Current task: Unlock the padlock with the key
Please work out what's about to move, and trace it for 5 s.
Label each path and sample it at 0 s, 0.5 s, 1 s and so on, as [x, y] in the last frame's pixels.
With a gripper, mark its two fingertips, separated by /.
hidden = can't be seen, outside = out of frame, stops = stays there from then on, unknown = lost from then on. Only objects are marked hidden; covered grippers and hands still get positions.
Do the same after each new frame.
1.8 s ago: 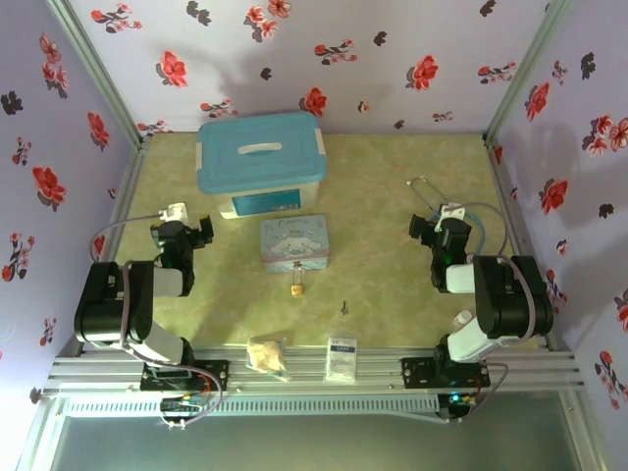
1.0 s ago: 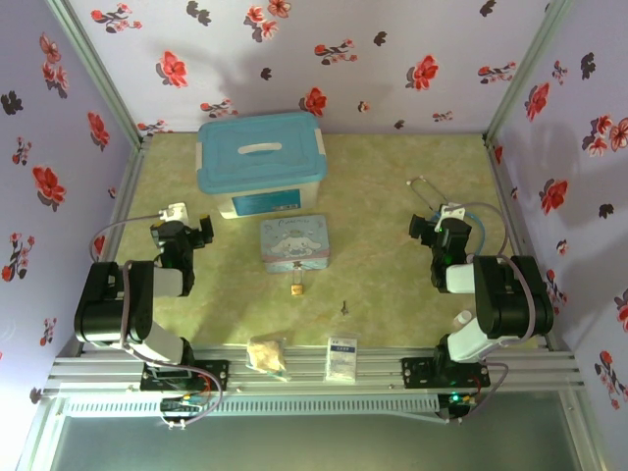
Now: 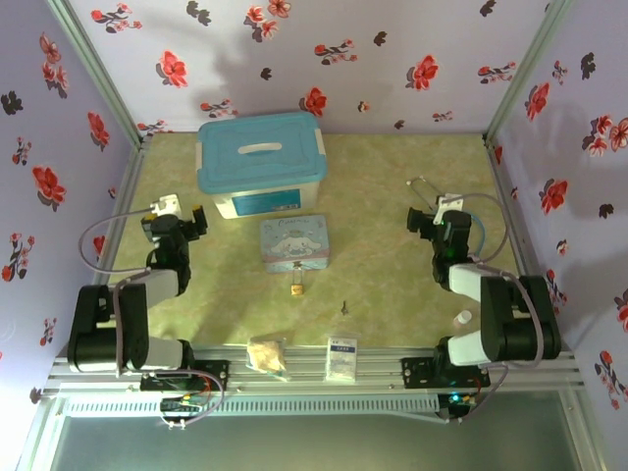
small metal key: [344, 308] [344, 308] [344, 308] hidden hidden hidden hidden [356, 290] [339, 286] [325, 284] [323, 283]
robot's left gripper: [158, 215]/[193, 208] [163, 205]/[194, 192] [234, 216]/[265, 212] [287, 237]/[318, 241] [279, 247]/[311, 250] [268, 248]/[301, 251] [263, 252]/[295, 254] [264, 257]/[295, 257] [284, 258]/[307, 262] [310, 264]/[326, 267] [317, 268]/[328, 269]
robot's right gripper: [417, 209]/[451, 212] [411, 192]/[443, 200] [362, 240]/[389, 242] [343, 302]/[365, 297] [339, 310]/[357, 306] [341, 313]/[353, 310] [347, 311]/[349, 311] [362, 306]/[362, 306] [340, 293]/[340, 293] [325, 290]/[325, 290] [326, 291]/[326, 291]

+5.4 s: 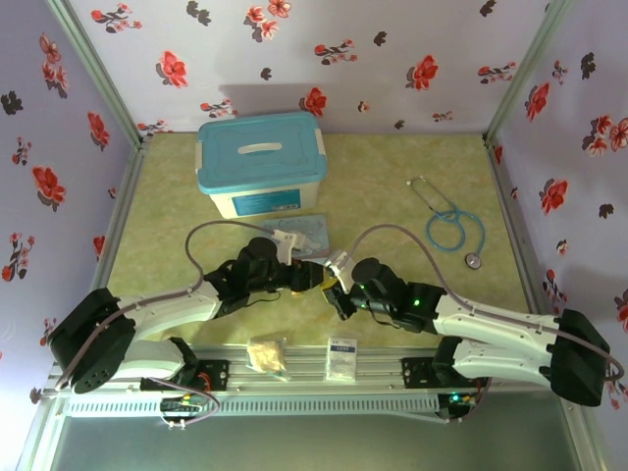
small metal key: [323, 282] [322, 281] hidden [296, 225] [295, 226] [295, 227] [296, 229] [298, 230] [299, 232] [312, 243] [324, 254]
robot's left gripper: [321, 270]/[328, 271] [323, 268]/[323, 268] [307, 230]/[307, 230] [295, 220]/[295, 220] [292, 217]/[292, 217] [292, 215]/[292, 215] [292, 214]/[292, 214] [292, 214]/[293, 214] [262, 223]/[276, 221] [271, 271]/[288, 269] [284, 281]/[301, 279]
robot's right gripper: [325, 288]/[325, 288] [322, 289]/[333, 278] [307, 253]/[329, 240] [310, 230]/[318, 222] [301, 229]/[304, 225] [300, 228]/[301, 226] [297, 229]/[298, 227] [297, 229]/[297, 228] [304, 236]/[304, 236] [324, 248]/[324, 248] [330, 256]/[330, 256]

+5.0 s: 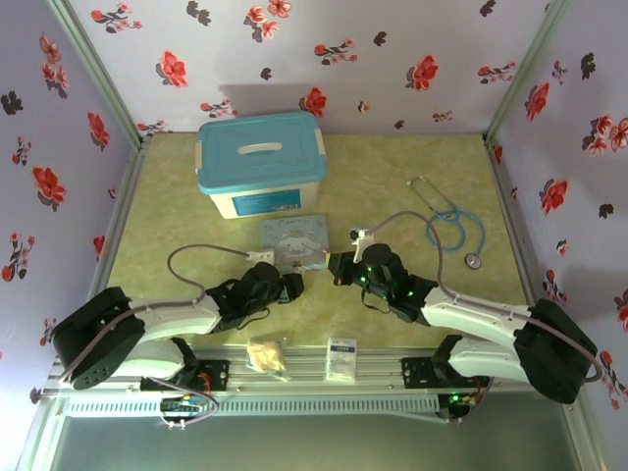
small metal key: [324, 254] [327, 256] [327, 260] [321, 273] [315, 286] [313, 284] [310, 284] [311, 278] [311, 274] [310, 270] [310, 265]
brass padlock: [296, 285] [297, 283] [298, 282] [299, 276] [300, 271] [301, 269] [299, 267] [299, 264] [300, 261] [301, 258] [302, 256]
robot's left gripper: [284, 281]/[301, 279] [293, 282]/[309, 280] [305, 282]/[308, 281] [305, 272]/[307, 272] [303, 270]/[305, 269] [304, 269]/[306, 268] [304, 269]/[305, 268] [304, 266]/[306, 265] [304, 261]/[305, 260] [305, 259]/[307, 257] [306, 256]/[307, 255]
robot's right gripper: [330, 256]/[330, 256] [332, 257]/[332, 257] [333, 261]/[333, 261] [330, 285]/[330, 285] [320, 288]/[320, 288] [316, 287]/[316, 287] [314, 286]/[314, 286] [316, 281]/[316, 281] [315, 274]/[315, 274] [314, 272]/[314, 272] [312, 267]/[312, 267]

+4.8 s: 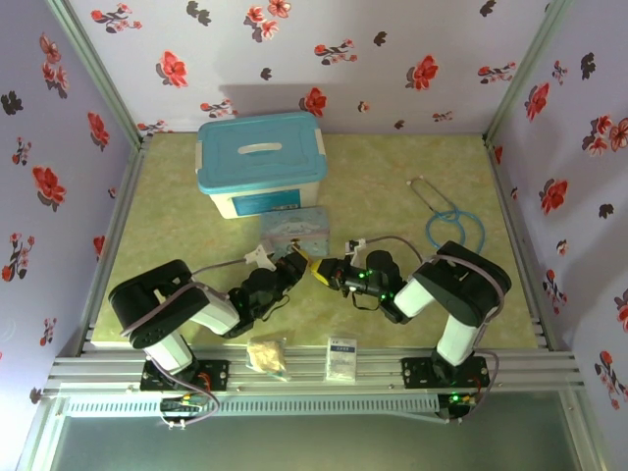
small metal key: [309, 266] [310, 264] [313, 265] [320, 270] [325, 273] hidden hidden hidden hidden [314, 294] [304, 299]
brass padlock: [301, 256] [302, 255] [304, 256] [311, 261] [315, 266] [314, 269] [313, 273] [312, 277] [313, 278] [308, 282] [300, 285]
light blue cartoon tin box: [295, 234] [296, 232] [298, 231] [303, 234] [306, 236] [307, 238] [308, 240] [309, 242] [310, 243] [308, 245] [304, 246]
robot's left gripper: [306, 256]/[307, 255] [306, 256]/[308, 255] [308, 256]/[310, 254] [317, 263]/[319, 262] [319, 267]/[321, 266] [316, 275]/[317, 274] [317, 276]/[318, 274] [320, 276]/[322, 275] [324, 276]/[325, 275] [312, 283]/[314, 282] [299, 287]/[302, 286]
robot's right gripper: [313, 267]/[313, 267] [312, 267]/[312, 267] [315, 266]/[315, 266] [324, 273]/[326, 277] [326, 269]/[342, 270] [329, 296]/[344, 287] [324, 299]/[335, 290] [324, 292]/[327, 288] [325, 293]/[330, 288] [330, 286]/[344, 276] [336, 281]/[351, 273]

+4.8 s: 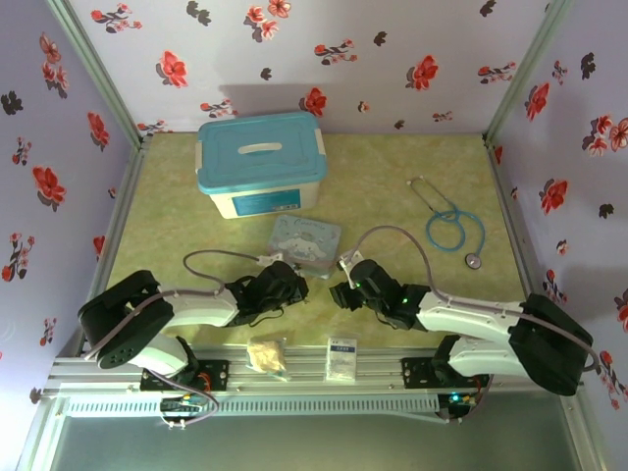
robot's left gripper: [302, 286]/[305, 285] [296, 287]/[301, 287] [291, 289]/[296, 289] [288, 292]/[296, 294] [290, 293]/[297, 295] [287, 296]/[293, 297] [285, 298]/[294, 300] [285, 298]/[296, 301] [286, 300]/[299, 303] [294, 295]/[306, 298] [283, 293]/[298, 297]
robot's right gripper: [335, 285]/[350, 276] [338, 280]/[352, 272] [339, 281]/[354, 273] [341, 282]/[356, 274] [343, 279]/[358, 272] [345, 279]/[360, 272] [347, 279]/[362, 273] [348, 282]/[364, 277] [346, 281]/[361, 276] [348, 279]/[363, 275] [341, 280]/[367, 274]

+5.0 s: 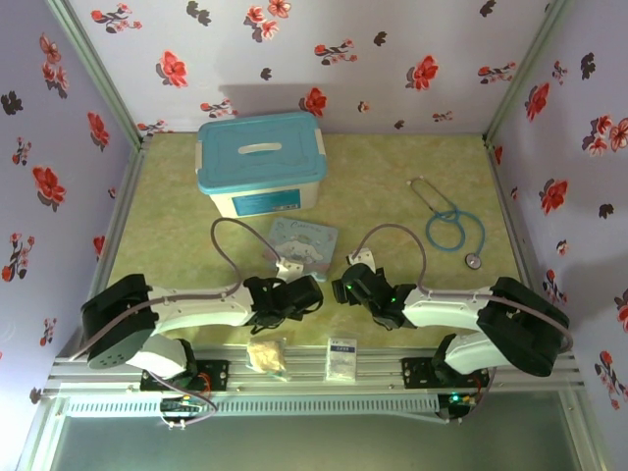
small metal key: hidden hidden hidden [293, 306] [293, 306] [293, 306] hidden hidden hidden [297, 295] [294, 289]
brass padlock: hidden hidden hidden [296, 292] [296, 292] [296, 292] [296, 291] [297, 289] [303, 286] [301, 280] [303, 275]
light blue cartoon tin box: [301, 249] [301, 249] [301, 249] [301, 249] [301, 249] [301, 249] [301, 249] [301, 248] [306, 245] [312, 240] [317, 236]
robot's left gripper: [283, 294]/[298, 297] [291, 295]/[303, 298] [291, 290]/[310, 294] [252, 253]/[285, 249] [256, 257]/[289, 253] [255, 258]/[288, 254] [255, 259]/[287, 255] [253, 260]/[285, 256] [253, 258]/[286, 255] [265, 235]/[297, 237] [275, 228]/[303, 230]
robot's right gripper: [341, 280]/[367, 274] [341, 280]/[367, 274] [337, 278]/[363, 272] [308, 289]/[326, 284] [293, 287]/[306, 284] [291, 292]/[304, 289] [292, 295]/[302, 293] [298, 294]/[302, 293] [306, 292]/[309, 292] [295, 277]/[297, 278] [300, 277]/[303, 279]

